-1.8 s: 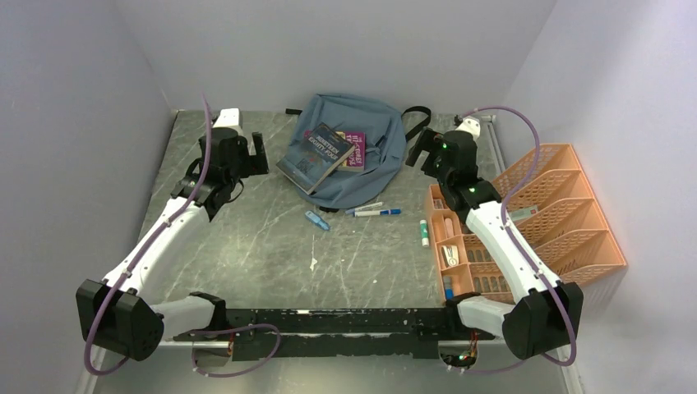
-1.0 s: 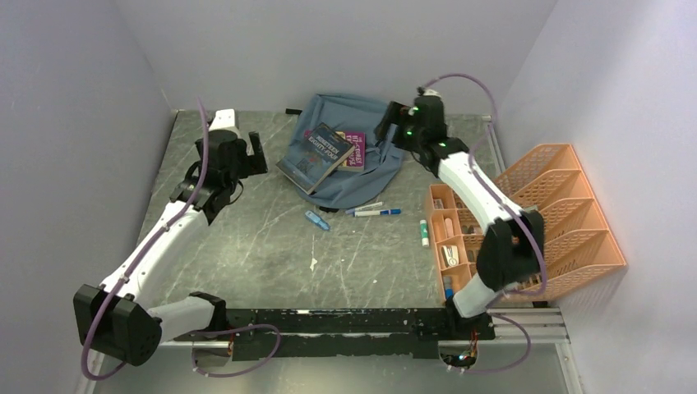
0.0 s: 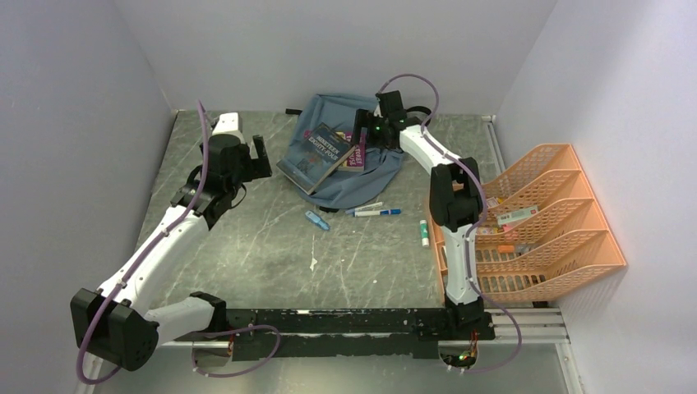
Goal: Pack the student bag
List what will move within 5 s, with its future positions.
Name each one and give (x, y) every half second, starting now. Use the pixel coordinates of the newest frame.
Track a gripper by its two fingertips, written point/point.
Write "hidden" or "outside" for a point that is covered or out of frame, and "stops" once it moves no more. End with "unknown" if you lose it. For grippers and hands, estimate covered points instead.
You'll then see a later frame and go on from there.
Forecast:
blue backpack: (347, 151) (345, 151) (316, 164) (305, 168) stops
dark blue book: (316, 158) (314, 159) (280, 173) (269, 177) (269, 178) (269, 178) (270, 177) (269, 177) (268, 176) (270, 177) (315, 162)
purple book: (335, 150) (334, 150) (303, 161) (293, 165) (292, 165) (292, 165) (292, 165) (292, 165) (290, 163) (291, 163) (334, 152)
robot's left gripper: (234, 162)/(266, 158) (236, 162)/(268, 159) (238, 162)/(270, 159) (239, 169)/(268, 163) (258, 159)/(283, 152) (247, 186)/(271, 177) (254, 183)/(267, 178) (256, 181)/(267, 176) (259, 178)/(269, 173) (262, 176)/(278, 169) (258, 167)/(278, 160)
robot's right gripper: (351, 143)/(375, 146) (339, 147)/(362, 150) (305, 161)/(329, 158) (300, 164)/(322, 163) (329, 152)/(347, 157) (309, 155)/(327, 159) (303, 159)/(320, 163) (297, 160)/(310, 164) (293, 161)/(302, 164) (294, 160)/(300, 162) (341, 149)/(346, 153)

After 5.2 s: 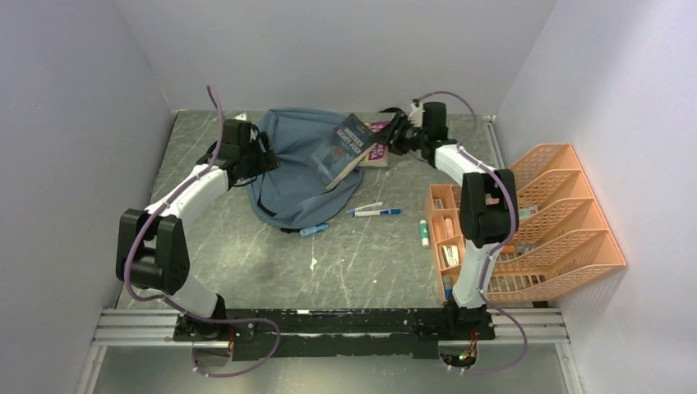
dark blue book: (342, 152) (387, 150) (401, 150) (403, 154) (375, 153) (332, 154) (333, 156) (337, 155) (343, 154) (374, 153) (395, 150)
purple book: (360, 145) (400, 150) (414, 151) (423, 154) (403, 163) (374, 181) (388, 198) stops
robot's left gripper: (260, 171)/(280, 163) (267, 176)/(287, 170) (270, 176)/(290, 171) (268, 178)/(288, 172) (240, 192)/(257, 179) (237, 198)/(253, 184) (241, 197)/(257, 184) (246, 196)/(262, 184) (251, 203)/(266, 191) stops
robot's right gripper: (371, 139)/(377, 144) (415, 145)/(421, 152) (431, 147)/(438, 154) (433, 142)/(451, 156) (361, 124)/(388, 125) (343, 137)/(370, 133) (339, 144)/(366, 140) (275, 173)/(293, 164) (287, 177)/(303, 171) (331, 163)/(348, 159) (337, 152)/(357, 150)

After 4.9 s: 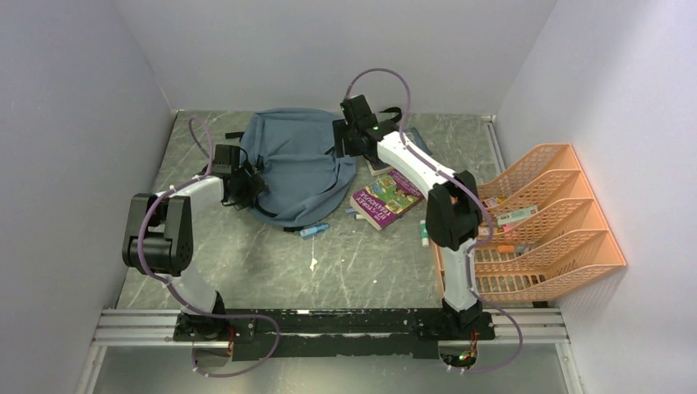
blue backpack: (297, 167) (297, 167) (297, 167) (297, 167) (297, 167) (297, 167) (297, 164) (296, 148) (300, 157) (302, 163) (303, 164)
robot's left gripper: (252, 203)/(268, 190) (252, 203)/(267, 191) (252, 203)/(267, 191) (252, 203)/(267, 191) (231, 197)/(248, 183) (243, 199)/(256, 187) (253, 192)/(253, 192) (251, 156)/(251, 156) (259, 175)/(259, 175) (265, 178)/(265, 178) (268, 180)/(268, 180)
robot's right gripper: (341, 153)/(361, 150) (340, 200)/(355, 198) (356, 203)/(372, 200) (368, 181)/(385, 177) (296, 170)/(314, 162) (298, 203)/(314, 196) (298, 204)/(312, 199) (303, 189)/(319, 185) (294, 151)/(310, 153) (273, 158)/(285, 162) (271, 153)/(282, 158)

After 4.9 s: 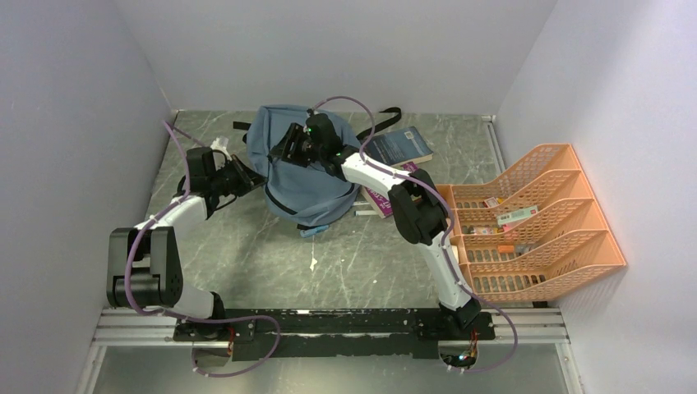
robot's left gripper: (268, 180)/(268, 180) (269, 180)/(269, 180) (269, 179)/(269, 179) (270, 180)/(270, 180) (270, 180)/(270, 180) (265, 183)/(268, 181) (244, 191)/(255, 174) (253, 186)/(261, 174) (259, 171)/(259, 171) (260, 166)/(260, 166) (256, 172)/(266, 159)
robot's right gripper: (271, 153)/(282, 158) (273, 145)/(282, 150) (269, 132)/(279, 138) (267, 142)/(274, 147) (265, 149)/(269, 151) (270, 157)/(270, 157) (268, 175)/(268, 175) (265, 180)/(265, 180) (267, 184)/(267, 184) (269, 196)/(269, 196) (269, 180)/(269, 180)

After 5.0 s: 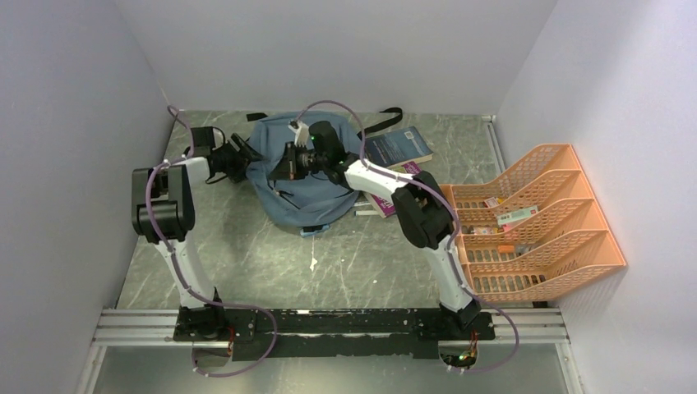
robot's left gripper: (255, 173)/(266, 159) (251, 188)/(265, 175) (272, 203)/(289, 191) (278, 197)/(278, 197) (273, 215)/(273, 215) (271, 221)/(271, 221) (257, 208)/(272, 199) (254, 207)/(267, 197) (264, 204)/(264, 204) (277, 189)/(277, 189) (280, 182)/(280, 182)
robot's right gripper: (270, 178)/(270, 178) (271, 179)/(271, 179) (269, 180)/(269, 180) (268, 180)/(268, 180) (261, 166)/(261, 166) (263, 164)/(264, 164) (282, 138)/(296, 140) (281, 190)/(295, 187) (298, 236)/(302, 234) (297, 236)/(305, 231) (303, 210)/(313, 206)

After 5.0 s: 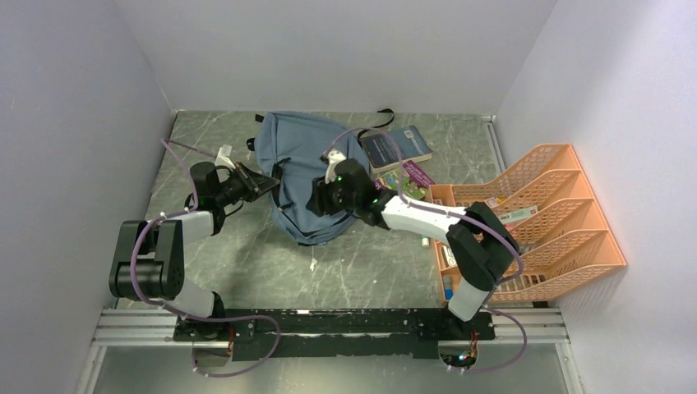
blue backpack: (309, 175) (309, 175) (309, 175) (309, 176) (309, 177) (310, 179) (309, 179) (304, 174) (299, 170) stops
robot's left gripper: (280, 182)/(280, 182) (279, 182)/(279, 182) (279, 182)/(279, 182) (280, 183)/(280, 183) (280, 183)/(280, 183) (279, 188)/(279, 188) (270, 187)/(270, 187) (266, 184)/(266, 184) (248, 173)/(248, 173) (237, 190)/(252, 173) (258, 207)/(275, 190)
robot's right gripper: (306, 207)/(316, 202) (300, 208)/(310, 214) (296, 201)/(301, 208) (291, 202)/(294, 208) (289, 203)/(290, 204) (293, 197)/(293, 197) (288, 200)/(288, 200) (288, 208)/(288, 208) (316, 197)/(316, 197) (308, 193)/(308, 193) (299, 196)/(299, 196)

